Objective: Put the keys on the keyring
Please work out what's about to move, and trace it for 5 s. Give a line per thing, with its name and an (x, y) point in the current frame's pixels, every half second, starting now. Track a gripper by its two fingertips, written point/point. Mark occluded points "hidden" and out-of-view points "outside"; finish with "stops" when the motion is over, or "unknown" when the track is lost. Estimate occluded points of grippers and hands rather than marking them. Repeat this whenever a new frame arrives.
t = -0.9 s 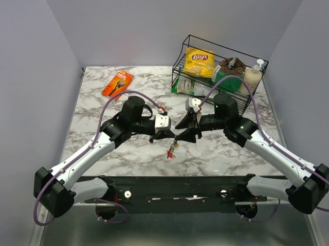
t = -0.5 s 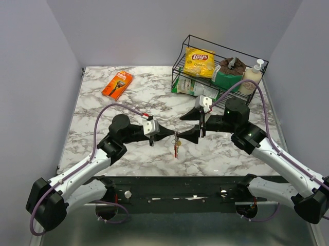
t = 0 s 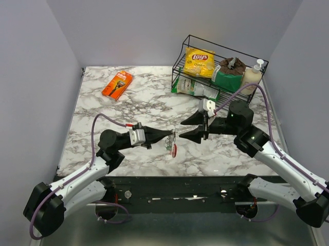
red and silver keyring with tagged keys: (172, 144) (174, 142) (173, 145) (172, 144) (172, 145) (170, 145) (174, 145) (176, 135) (174, 120) (173, 131) (173, 131)
robot's left gripper: (172, 132)/(172, 132) (172, 131)/(172, 131) (172, 132)/(172, 132) (172, 132)/(172, 132) (172, 132)/(172, 132) (172, 133)/(172, 133) (171, 132)/(171, 132) (176, 118)/(176, 118) (175, 113)/(175, 113) (153, 122)/(166, 131) (150, 113)/(166, 117)
robot's right gripper: (179, 135)/(180, 123) (178, 139)/(177, 131) (177, 134)/(177, 128) (176, 132)/(176, 132) (176, 133)/(176, 133) (175, 133)/(175, 133) (178, 138)/(179, 126) (182, 139)/(187, 121) stops

